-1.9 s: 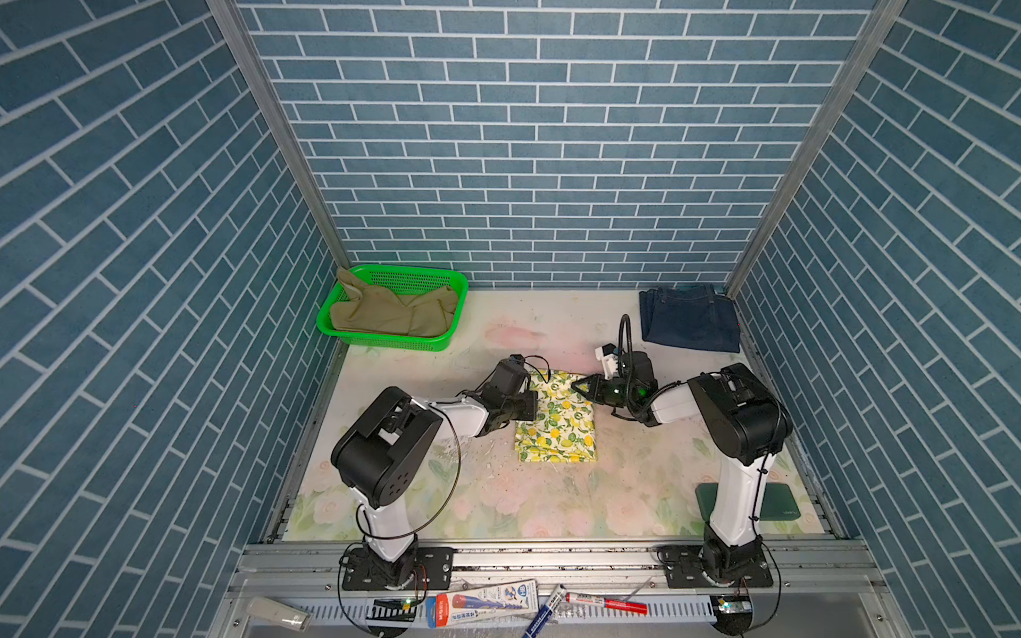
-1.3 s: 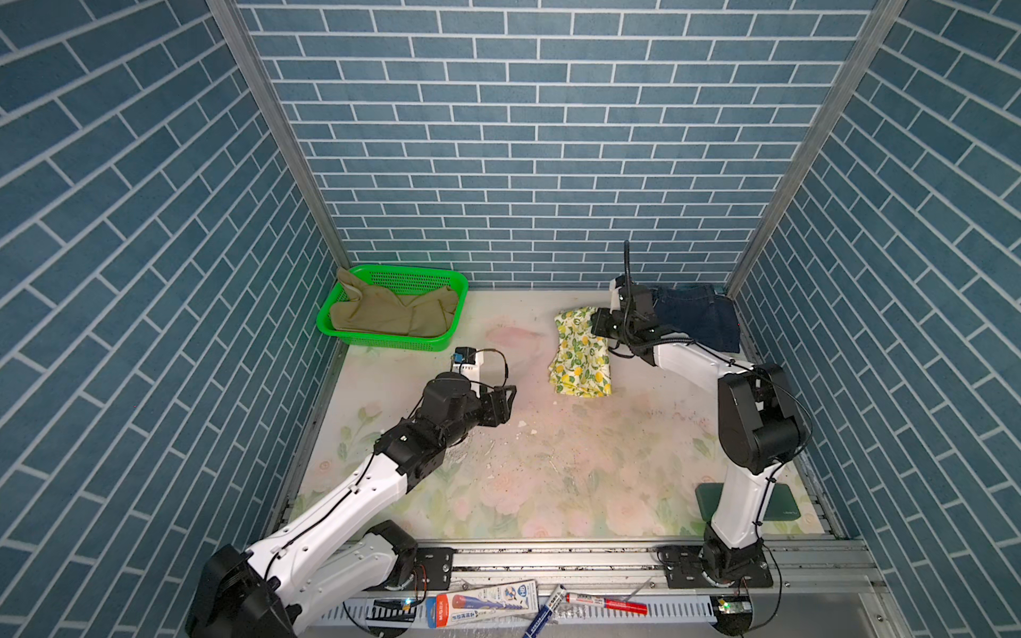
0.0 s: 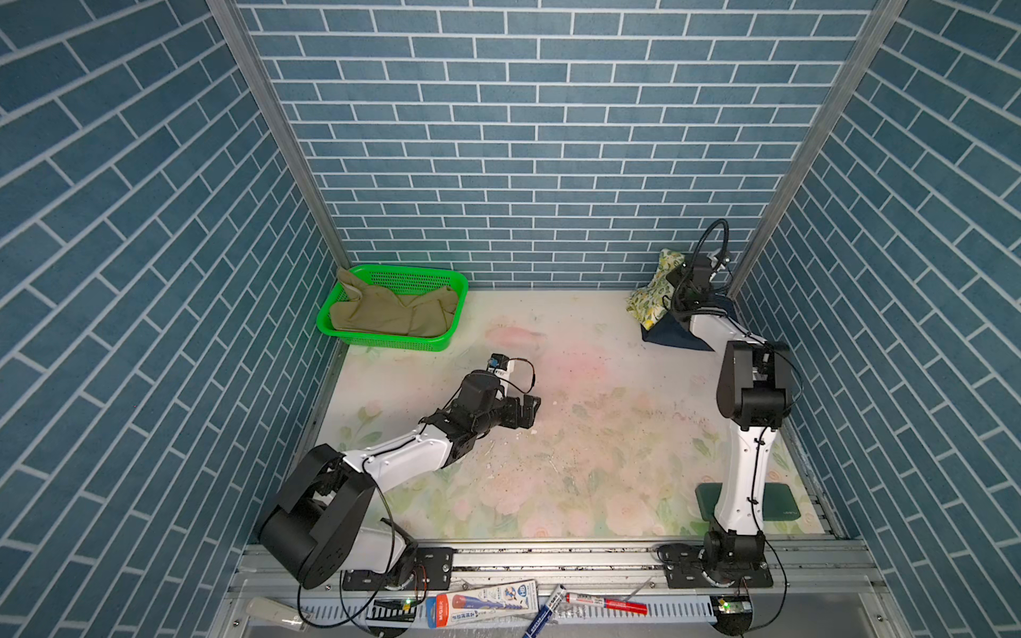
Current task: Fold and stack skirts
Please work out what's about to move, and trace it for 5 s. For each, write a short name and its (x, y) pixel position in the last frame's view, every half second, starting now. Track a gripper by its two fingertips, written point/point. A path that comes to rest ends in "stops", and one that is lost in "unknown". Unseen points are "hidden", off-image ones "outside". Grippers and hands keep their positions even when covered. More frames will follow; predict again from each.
lemon print skirt: (659, 290) (675, 306) stops
olive green skirt: (391, 309) (391, 309) (391, 309) (391, 309) (391, 309) (391, 309) (393, 306) (394, 305) (399, 295) (415, 282) (458, 276)
robot's left gripper: (507, 395)/(540, 401) (507, 396)/(540, 402) (499, 397)/(533, 403) (493, 352)/(532, 351) (430, 294)/(466, 287) (416, 319)/(437, 297) (429, 304)/(438, 278) (439, 287)/(439, 287) (427, 265)/(427, 265) (428, 228)/(428, 228) (450, 208)/(450, 208)
robot's right gripper: (689, 266)/(691, 269) (715, 302)/(716, 304) (711, 316)/(725, 341) (711, 321)/(732, 347) (602, 354)/(628, 354) (571, 366)/(594, 359) (570, 367)/(593, 361) (572, 370)/(593, 365) (578, 363)/(597, 358) (598, 357)/(619, 356) (624, 355)/(646, 358)

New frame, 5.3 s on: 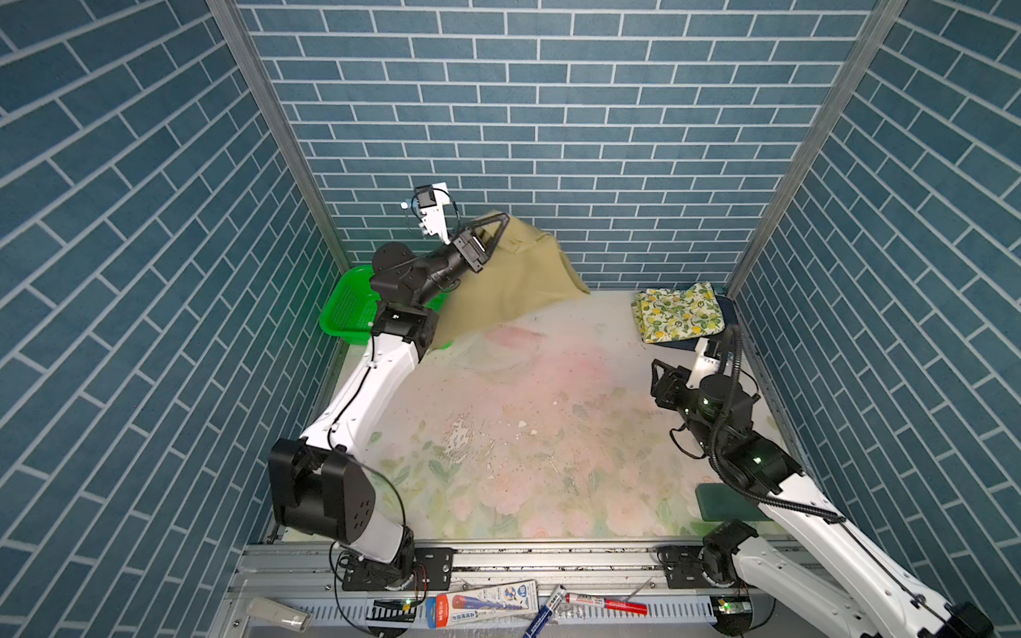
olive green skirt: (504, 279) (566, 354) (559, 319) (575, 401) (571, 404) (571, 404) (570, 406) (570, 408) (573, 408) (576, 396) (574, 361)
robot's left gripper: (505, 216)/(506, 216) (567, 253)/(567, 253) (596, 273)/(597, 273) (525, 439)/(544, 436) (497, 423)/(524, 419) (485, 454)/(517, 452) (491, 466)/(520, 456) (498, 485)/(523, 476) (538, 476)/(538, 476) (530, 450)/(531, 450) (510, 346)/(511, 345)
robot's right gripper: (655, 361)/(677, 368) (666, 378)/(692, 386) (679, 378)/(706, 388) (653, 402)/(682, 410) (634, 425)/(661, 433) (631, 417)/(644, 420) (631, 425)/(632, 425) (631, 434)/(633, 435) (635, 425)/(637, 426) (643, 405)/(645, 405) (654, 308)/(655, 309)

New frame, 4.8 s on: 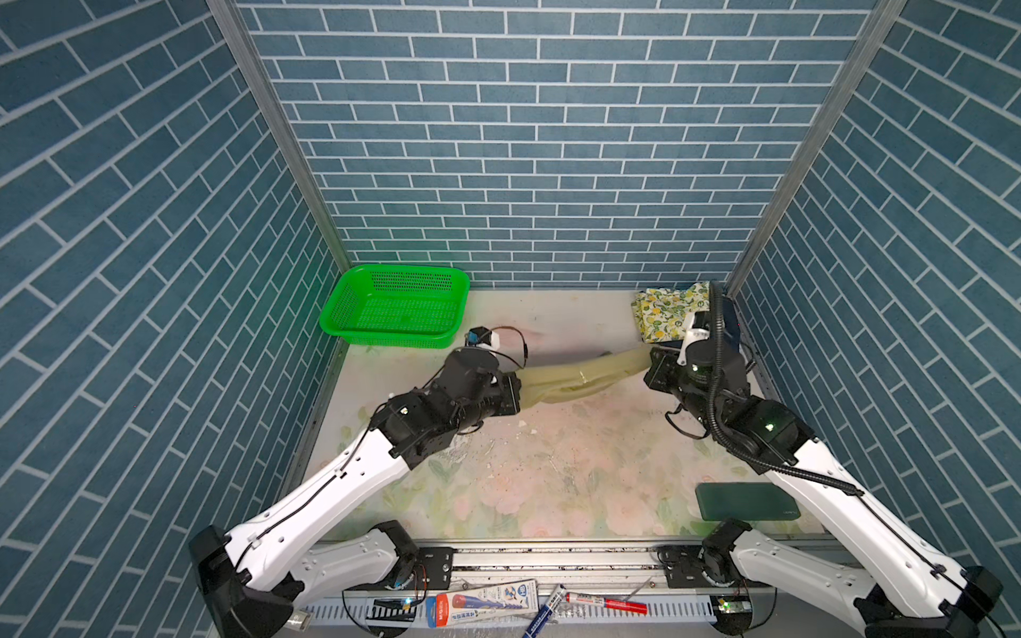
olive green skirt: (581, 378) (565, 335) (568, 363) (577, 408) (579, 408) (580, 408) (580, 408) (580, 409) (580, 411) (579, 413) (559, 421)
robot's left gripper: (518, 384)/(520, 384) (508, 306)/(509, 306) (489, 377)/(502, 375) (473, 436)/(502, 429) (489, 433)/(518, 429) (494, 413)/(523, 411) (490, 418)/(519, 416) (483, 415)/(512, 412) (483, 417)/(511, 413) (485, 412)/(513, 407) (483, 410)/(508, 401)
robot's right gripper: (655, 350)/(656, 350) (648, 278)/(650, 278) (654, 352)/(656, 352) (656, 432)/(657, 432) (671, 428)/(673, 428) (664, 424)/(702, 438) (652, 390)/(674, 402) (647, 387)/(647, 387) (641, 361)/(642, 362) (606, 369)/(607, 369) (545, 389)/(546, 389)

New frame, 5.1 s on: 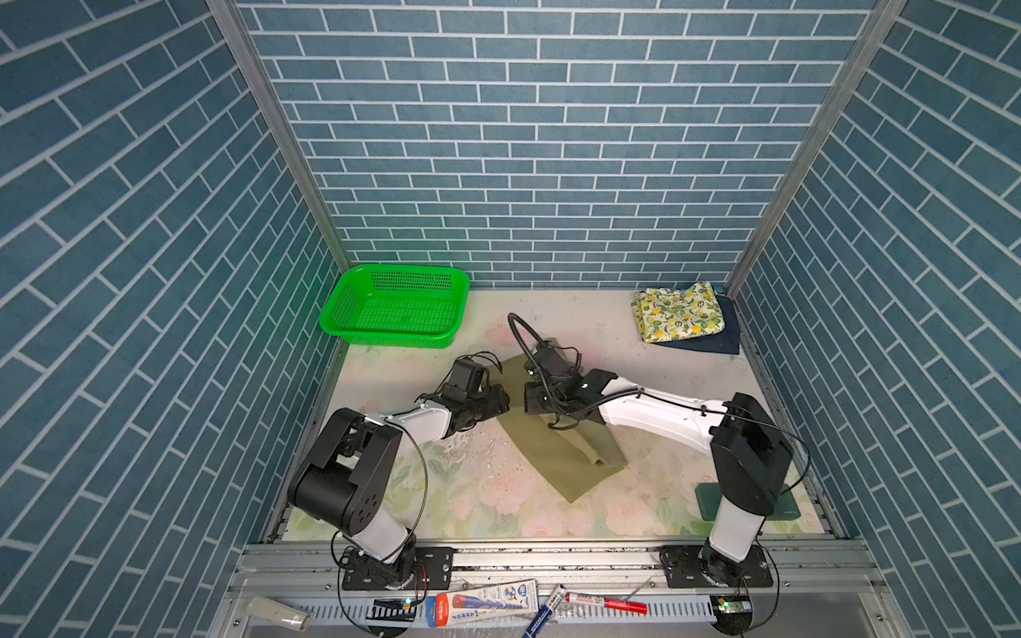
robot's left gripper: (484, 410)/(508, 400) (485, 410)/(508, 399) (497, 402)/(524, 406) (537, 370)/(559, 384) (557, 375)/(557, 375) (493, 369)/(495, 369) (462, 389)/(481, 386) (467, 378)/(489, 374) (485, 380)/(490, 379) (484, 365)/(484, 365) (478, 391)/(483, 390)
robot's right gripper: (532, 395)/(532, 395) (536, 383)/(560, 384) (602, 391)/(624, 398) (628, 406)/(649, 415) (633, 408)/(652, 416) (620, 421)/(641, 427) (599, 427)/(621, 430) stops

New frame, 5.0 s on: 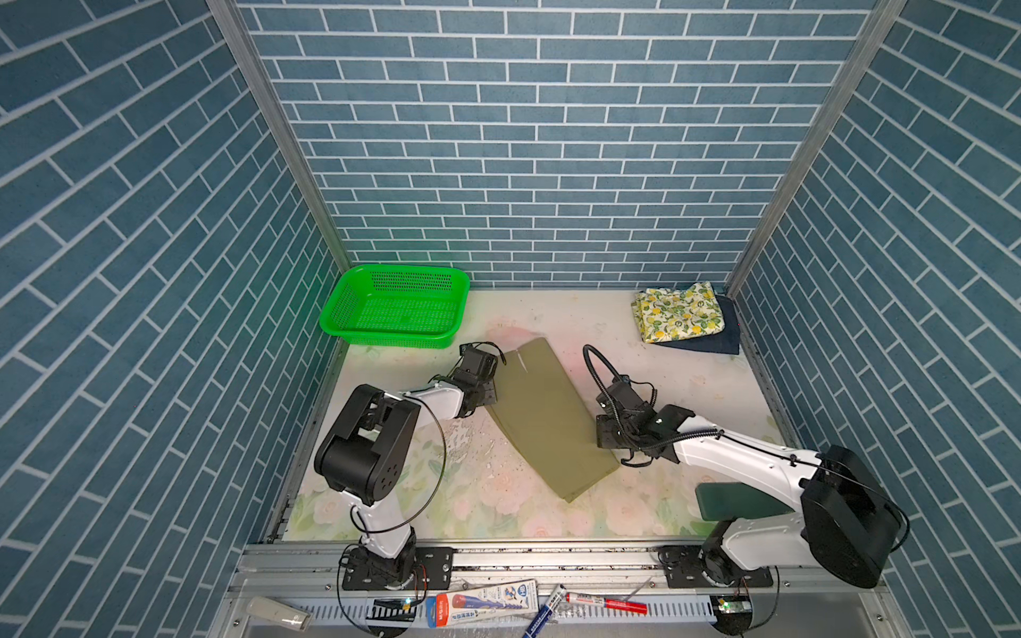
olive green skirt: (550, 419) (551, 416) (552, 402) (553, 393) (554, 392) (556, 398) (555, 402) (555, 402) (557, 404) (554, 403) (542, 404)
robot's left gripper: (478, 391)/(483, 390) (475, 394)/(484, 392) (468, 380)/(484, 378) (466, 387)/(484, 385) (478, 383)/(479, 383) (475, 401)/(476, 401) (469, 425)/(488, 424) (463, 405)/(486, 402) (485, 402)/(486, 402) (497, 403)/(497, 403) (498, 408)/(498, 408)
robot's right gripper: (597, 431)/(621, 430) (602, 449)/(607, 448) (613, 418)/(614, 418) (615, 388)/(641, 385) (620, 426)/(645, 431) (616, 425)/(636, 437) (622, 412)/(638, 423) (626, 411)/(629, 412) (635, 417)/(637, 417) (636, 395)/(637, 396) (565, 382)/(566, 382)

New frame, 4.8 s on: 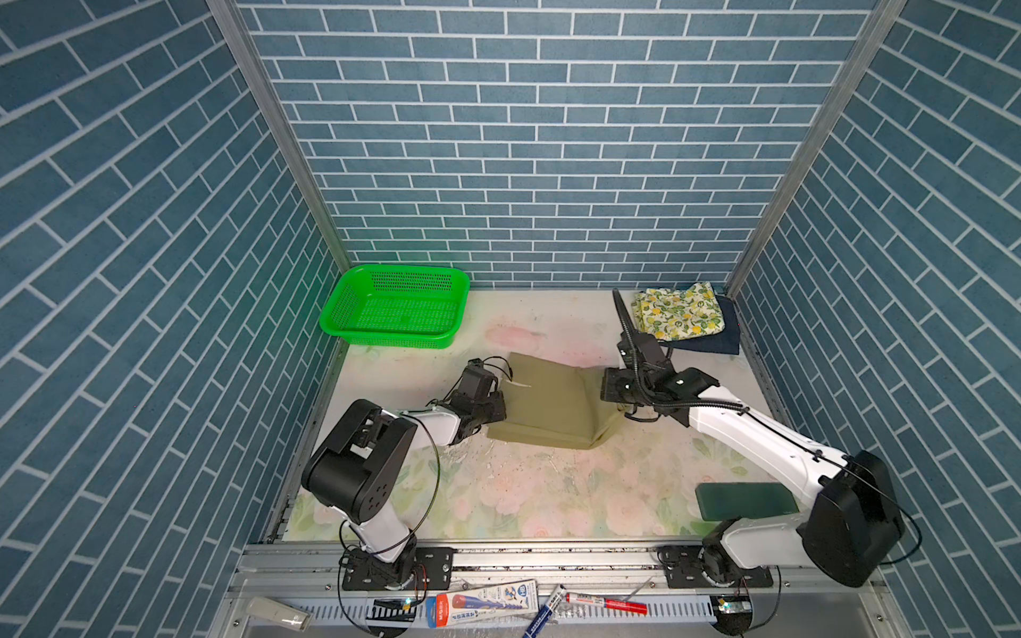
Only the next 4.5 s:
robot's left gripper: (499, 406)/(499, 406) (497, 410)/(497, 410) (501, 410)/(501, 410) (486, 423)/(505, 421) (516, 398)/(543, 410) (543, 395)/(559, 407) (563, 380)/(564, 381) (546, 382)/(547, 382) (513, 404)/(514, 404) (507, 403)/(508, 403)
robot's right gripper: (603, 384)/(605, 384) (524, 382)/(548, 385) (573, 369)/(598, 373) (600, 385)/(626, 390) (609, 392)/(639, 397) (612, 394)/(642, 397) (614, 394)/(643, 397) (615, 399)/(644, 402) (612, 405)/(642, 407) (593, 403)/(622, 404)

